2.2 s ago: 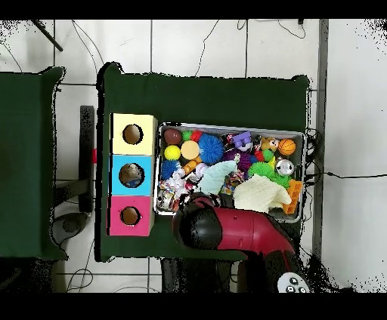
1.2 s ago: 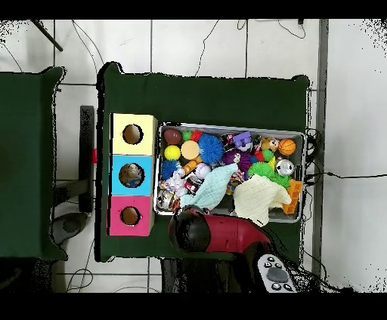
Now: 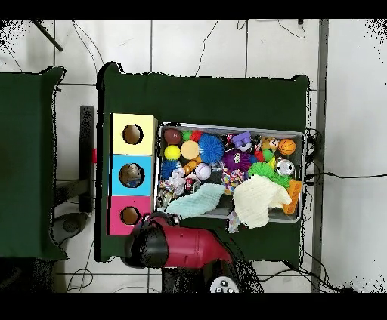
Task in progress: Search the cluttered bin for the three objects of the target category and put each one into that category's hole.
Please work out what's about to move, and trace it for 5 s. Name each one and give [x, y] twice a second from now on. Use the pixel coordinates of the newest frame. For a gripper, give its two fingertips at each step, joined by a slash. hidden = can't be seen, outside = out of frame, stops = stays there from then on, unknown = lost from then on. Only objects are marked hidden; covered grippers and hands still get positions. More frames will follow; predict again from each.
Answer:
light blue cloth: [196, 201] [185, 209] [181, 217] [182, 217] [190, 211] [208, 196] [210, 187] [211, 187] [211, 188] stops
gripper: [166, 213]/[166, 213] [159, 226]/[159, 226] [164, 232]/[164, 232] [168, 232]/[168, 232] [181, 222]/[181, 222] [210, 203]/[210, 203] [206, 197]/[220, 202] [206, 191]/[220, 196] [204, 181]/[217, 185] [201, 184]/[213, 187] [198, 182]/[209, 184]

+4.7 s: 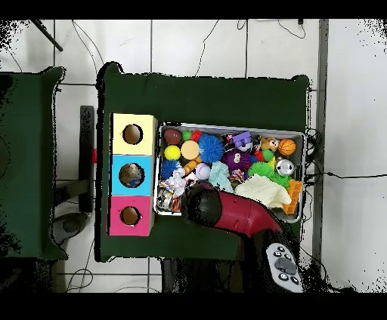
light blue cloth: [210, 190] [210, 191] [209, 191] [208, 189] [210, 187] [213, 188] [218, 190] [220, 191] [221, 193] [223, 193] [224, 193]
large blue spiky ball: [210, 149] [210, 149] [211, 147] [213, 144] [217, 142] [221, 141] stops
purple spiky ball: [237, 161] [237, 161] [237, 161] [240, 161] [242, 161] stops
white baseball: [203, 171] [203, 170] [203, 168] [207, 163] [210, 159] [216, 156] stops
pale wooden cube: [192, 181] hidden hidden hidden hidden hidden [226, 171] stops
long yellow-orange toy brick: [191, 165] [191, 165] [191, 164] [193, 161] [197, 156] [201, 156] stops
purple toy brick: [242, 141] [242, 141] [242, 141] [244, 139] [248, 139] [254, 137] stops
gripper: [200, 184]/[211, 187] [196, 180]/[207, 182] [193, 177]/[204, 179] [198, 171]/[209, 173] [202, 167]/[213, 168] [210, 166]/[221, 167] [227, 170]/[238, 171] [231, 173]/[243, 174] [235, 180]/[246, 181] [232, 193]/[244, 194] [224, 208]/[235, 209]

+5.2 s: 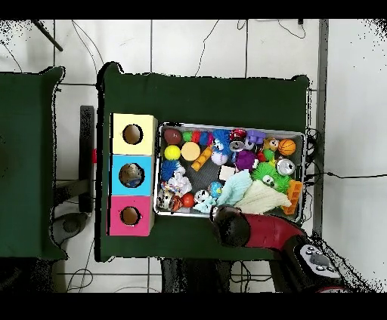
light blue cloth: [224, 193] [215, 194] [205, 198] [204, 199] [205, 200] [207, 199] [211, 199] [216, 199] [219, 198] stops
blue globe ball: [216, 189] [212, 186] [210, 185] stops
gripper: [220, 209]/[231, 209] [196, 204]/[207, 204] [183, 202]/[193, 203] [183, 201]/[194, 203] [194, 204]/[204, 206] [213, 203]/[224, 206] [223, 200]/[234, 202] [232, 196]/[242, 198] [238, 195]/[249, 197] [249, 188]/[261, 189] [252, 180]/[264, 181]

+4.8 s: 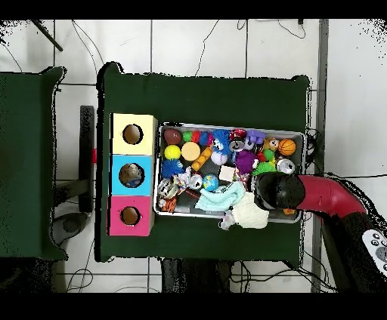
light blue cloth: [221, 197] [221, 197] [220, 196] [213, 197] [206, 198] [204, 199] [204, 200] [203, 201] [205, 202] stops
cream cloth: [255, 204] [255, 204] [255, 204] [250, 202] [242, 201] [238, 200] [237, 200] [233, 200] stops
white baseball: [220, 157] [220, 157] [219, 157] [218, 158] [217, 162] [216, 164] stops
blue globe ball: [210, 182] [210, 182] [208, 184] [204, 187] [198, 194] [195, 197] stops
pale wooden cube: [227, 173] [227, 173] [223, 174] [212, 172] [201, 172] [198, 172] stops
gripper: [252, 182]/[263, 184] [252, 178]/[263, 179] [249, 176]/[260, 176] [240, 177]/[250, 176] [210, 176]/[221, 176] [205, 180]/[215, 182] [203, 181]/[213, 184] [197, 183]/[208, 186] [206, 185]/[217, 188] [228, 187]/[239, 192] [239, 182]/[250, 187]

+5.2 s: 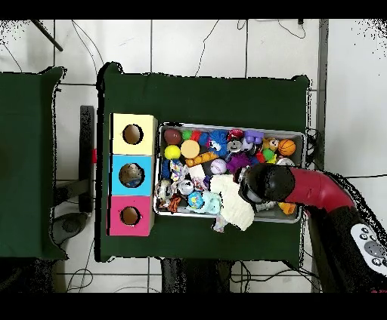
large blue spiky ball: [218, 143] [218, 143] [217, 143] [216, 144] [214, 147] [212, 147] [208, 148] stops
purple spiky ball: [239, 163] [237, 163] [237, 163] [238, 163] [235, 163] [233, 163] [231, 164] stops
white baseball: [218, 167] [218, 167] [218, 167] [218, 168] [216, 173] stops
long yellow-orange toy brick: [201, 159] [201, 159] [201, 159] [200, 159] [196, 161] stops
gripper: [241, 176]/[251, 181] [242, 160]/[253, 164] [247, 143]/[258, 147] [241, 143]/[251, 147] [240, 146]/[250, 150] [239, 146]/[249, 149] [231, 145]/[241, 148] [229, 144]/[240, 148] stops

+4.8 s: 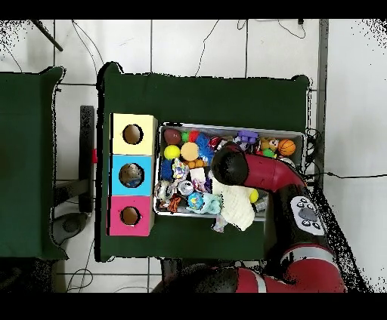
large blue spiky ball: [206, 149] [206, 149] [207, 148] [216, 148] [217, 148] [215, 147] [219, 144] [222, 143] [223, 142] stops
purple spiky ball: [233, 167] [233, 167] [238, 168] [242, 170] [242, 170] [242, 170] [243, 171] [243, 171] [244, 171] [244, 171] hidden
white baseball: [216, 176] [216, 176] [217, 177] [216, 175] [216, 175] [214, 174] hidden hidden hidden [221, 163] [223, 161]
gripper: [227, 142]/[237, 148] [228, 143]/[238, 149] [235, 155]/[244, 161] [236, 168]/[244, 174] [235, 168]/[244, 174] [231, 165]/[240, 171] [217, 167]/[227, 172] [211, 175]/[221, 180] [217, 167]/[227, 172] [228, 155]/[237, 160] [229, 154]/[239, 159]

